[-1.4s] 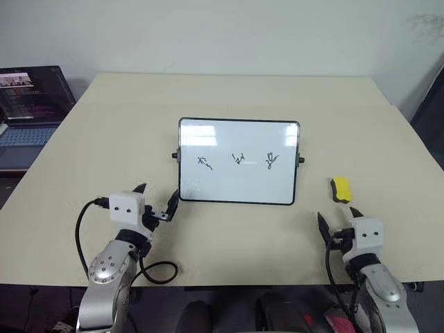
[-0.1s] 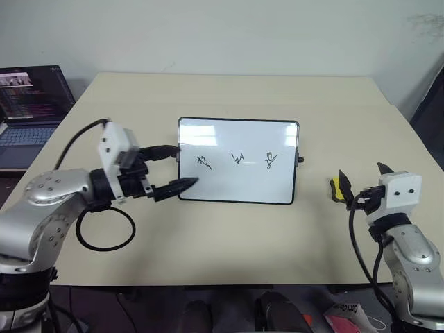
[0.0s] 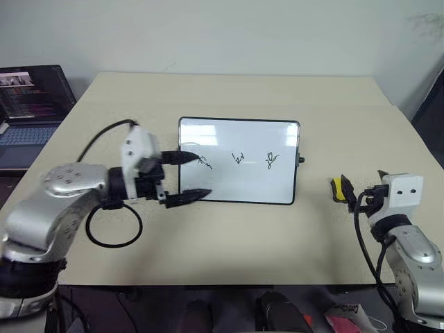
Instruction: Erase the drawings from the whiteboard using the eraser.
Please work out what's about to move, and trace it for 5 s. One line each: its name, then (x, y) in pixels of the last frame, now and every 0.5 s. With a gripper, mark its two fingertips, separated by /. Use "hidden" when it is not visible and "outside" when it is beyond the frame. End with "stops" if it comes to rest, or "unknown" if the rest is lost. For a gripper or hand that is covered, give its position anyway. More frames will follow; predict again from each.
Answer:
yellow and black eraser: (341, 190) (339, 189) (337, 188) (334, 186) (327, 177) (319, 167) (246, 151) (207, 143) (197, 143) (193, 143) (191, 171)
left gripper: (200, 157)/(212, 191) (206, 164)/(216, 197) (212, 171)/(221, 204) (212, 174)/(222, 206) (199, 168)/(215, 193) (185, 162)/(207, 180) (159, 170)/(182, 185) (167, 179)/(187, 199) (163, 182)/(182, 202) (154, 183)/(173, 202) (165, 185)/(183, 206)
right gripper: (341, 174)/(378, 170) (333, 178)/(367, 175) (325, 183)/(356, 180) (319, 182)/(344, 180) (312, 172)/(334, 169) (305, 161)/(325, 159) (233, 152)/(248, 140) (199, 147)/(210, 135) (190, 147)/(201, 135) (186, 148)/(197, 135) (185, 177)/(193, 163)

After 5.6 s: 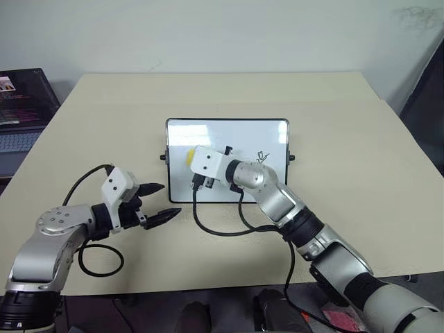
yellow and black eraser: (198, 160) (197, 174) (190, 154) (196, 166) (203, 170) (200, 172) (196, 175) (197, 156) (214, 148) (266, 166) (282, 178)
left gripper: (165, 187)/(182, 209) (163, 182)/(178, 206) (161, 186)/(176, 210) (162, 185)/(177, 210) (163, 184)/(178, 208) (164, 183)/(180, 208) (165, 182)/(181, 207) (166, 181)/(182, 206) (171, 176)/(189, 199) (179, 166)/(198, 189) (185, 159)/(205, 182)
right gripper: (192, 166)/(202, 153) (191, 180)/(200, 166) (183, 159)/(194, 146) (190, 172)/(200, 158) (197, 175)/(206, 162) (194, 178)/(203, 164) (191, 181)/(199, 166) (191, 161)/(201, 148) (204, 151)/(215, 137) (251, 163)/(268, 153) (268, 174)/(285, 165)

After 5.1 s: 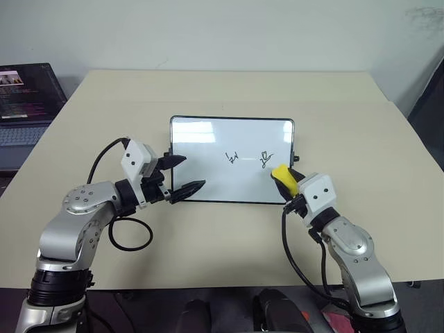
yellow and black eraser: (285, 180) (271, 166) (253, 149) (240, 156) (232, 164) (224, 172) (241, 139) (232, 175) (244, 140) (234, 173) (237, 175)
left gripper: (187, 157)/(206, 181) (181, 161)/(201, 183) (177, 165)/(197, 187) (178, 165)/(197, 188) (179, 166)/(198, 189) (180, 167)/(198, 190) (182, 166)/(200, 189) (185, 166)/(202, 189) (187, 164)/(205, 187) (189, 165)/(207, 189) (190, 165)/(208, 188)
right gripper: (271, 176)/(288, 167) (258, 164)/(273, 154) (241, 148)/(255, 138) (229, 158)/(242, 146) (222, 167)/(233, 155) (215, 176)/(225, 163) (233, 141)/(246, 129) (224, 178)/(234, 165) (235, 142)/(248, 130) (226, 175)/(237, 163) (227, 176)/(239, 164)

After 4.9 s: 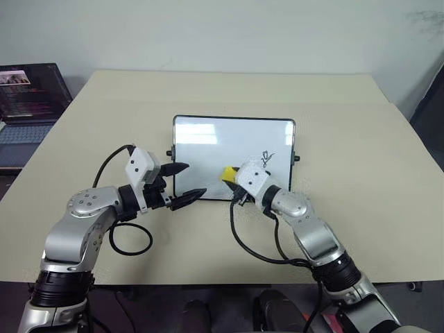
yellow and black eraser: (231, 178) (259, 163) (283, 179) (277, 167) (265, 154) (255, 168) (268, 148) (267, 149) (273, 136) (259, 173) (259, 157)
left gripper: (189, 165)/(207, 189) (193, 163)/(211, 187) (199, 164)/(217, 187) (208, 164)/(223, 189) (216, 162)/(230, 189) (208, 168)/(223, 194) stops
right gripper: (223, 180)/(234, 167) (243, 161)/(259, 150) (268, 174)/(284, 165) (264, 165)/(280, 155) (256, 155)/(269, 144) (246, 169)/(259, 158) (259, 148)/(274, 139) (258, 149)/(274, 140) (264, 135)/(280, 128) (252, 176)/(266, 165) (250, 157)/(266, 147)

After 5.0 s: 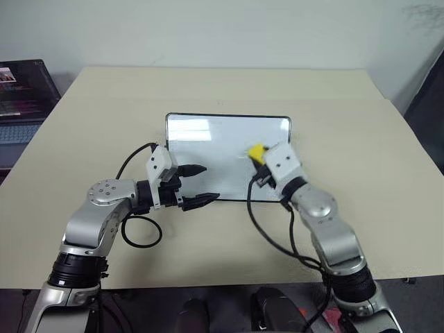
yellow and black eraser: (259, 157) (261, 165) (262, 173) (258, 166) (256, 152) (283, 153) (329, 160) (343, 183) (354, 196) (350, 182) (355, 197)
left gripper: (207, 169)/(221, 194) (208, 169)/(221, 195) (209, 169)/(222, 195) (210, 169)/(223, 195) (209, 169)/(222, 195) (214, 172)/(226, 200) (226, 176)/(234, 208) (234, 181)/(238, 216) (241, 185)/(242, 223) stops
right gripper: (250, 157)/(266, 147) (252, 166)/(267, 157) (253, 175)/(269, 166) (249, 168)/(265, 159) (246, 152)/(263, 143) (272, 151)/(291, 143) (317, 155)/(337, 150) (333, 179)/(352, 176) (344, 195)/(363, 194) (339, 180)/(359, 179) (345, 196)/(364, 194)

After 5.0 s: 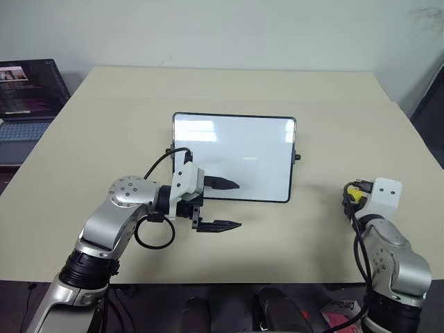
yellow and black eraser: (355, 197) (351, 193) (348, 189) (347, 184) (345, 181) (345, 180) (348, 185) (339, 194) (346, 189) (350, 189) (349, 179)
left gripper: (240, 187)/(242, 224) (241, 185)/(243, 223) (241, 184)/(244, 222) (241, 184)/(244, 222) (241, 185)/(244, 222) (240, 186)/(243, 223) (243, 180)/(246, 218) (243, 172)/(248, 210) stops
right gripper: (345, 196)/(364, 194) (341, 190)/(361, 189) (337, 185)/(358, 185) (337, 179)/(358, 180) (335, 176)/(356, 177) (335, 175)/(356, 176) (337, 180)/(358, 181) (328, 190)/(348, 189) (336, 185)/(357, 185) (341, 186)/(361, 186) (339, 173)/(359, 175)

